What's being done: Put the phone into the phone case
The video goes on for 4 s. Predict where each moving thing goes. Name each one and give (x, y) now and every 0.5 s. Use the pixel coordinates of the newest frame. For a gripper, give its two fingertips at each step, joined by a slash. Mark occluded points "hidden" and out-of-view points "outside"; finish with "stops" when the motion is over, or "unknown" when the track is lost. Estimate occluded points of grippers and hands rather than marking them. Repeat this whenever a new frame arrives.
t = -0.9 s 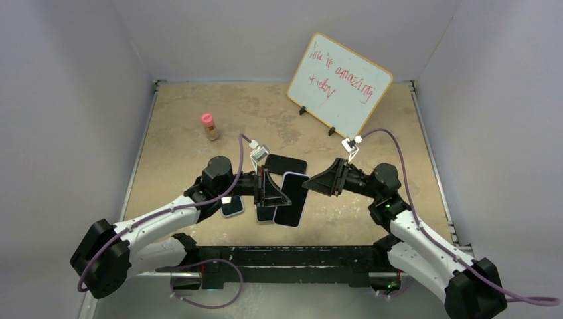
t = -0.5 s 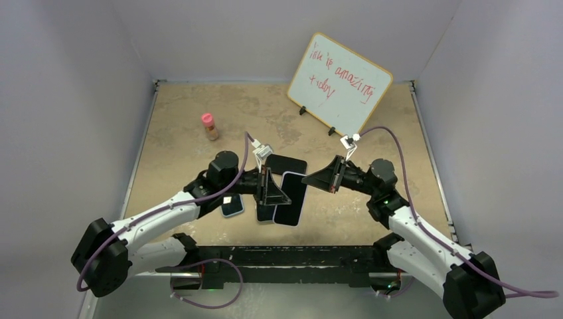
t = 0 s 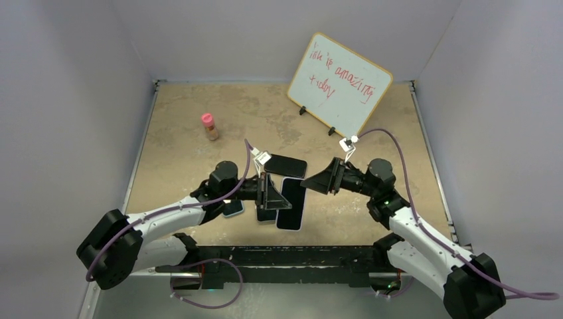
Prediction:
black phone in lavender case: (291, 204) (294, 197) (295, 192) (297, 188) (306, 188) (317, 196) (322, 202) stops
robot's left gripper: (291, 204)/(292, 204) (293, 199)/(294, 200) (289, 200)/(291, 202) (287, 200)/(289, 201) (266, 182)/(283, 191) (249, 177)/(270, 188) (246, 176)/(267, 187) (243, 174)/(266, 183) (238, 162)/(262, 169)
robot's right gripper: (301, 182)/(305, 181) (299, 183)/(299, 183) (304, 172)/(304, 172) (305, 172)/(305, 172) (311, 176)/(311, 176) (327, 188)/(327, 189) (326, 188)/(335, 193) (331, 168)/(351, 176) (339, 161)/(360, 164)

